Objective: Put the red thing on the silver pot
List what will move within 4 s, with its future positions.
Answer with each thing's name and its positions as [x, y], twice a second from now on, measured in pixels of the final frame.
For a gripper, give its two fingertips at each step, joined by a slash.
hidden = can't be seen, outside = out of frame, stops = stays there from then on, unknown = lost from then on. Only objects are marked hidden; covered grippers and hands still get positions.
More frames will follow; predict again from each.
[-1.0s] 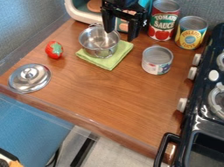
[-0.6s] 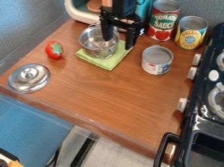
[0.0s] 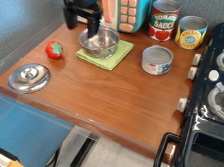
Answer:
red toy strawberry: [54, 50] [54, 50] [54, 50] [53, 50] [53, 51] [57, 46] [73, 23] [99, 27] [100, 39]
black robot gripper: [71, 29]/[91, 37] [49, 29]/[66, 36] [37, 34]/[55, 41] [40, 47]/[58, 53] [43, 52]/[61, 58] [47, 48]/[65, 53] [64, 24]/[83, 30] [88, 26]/[107, 33] [90, 30]/[110, 37]

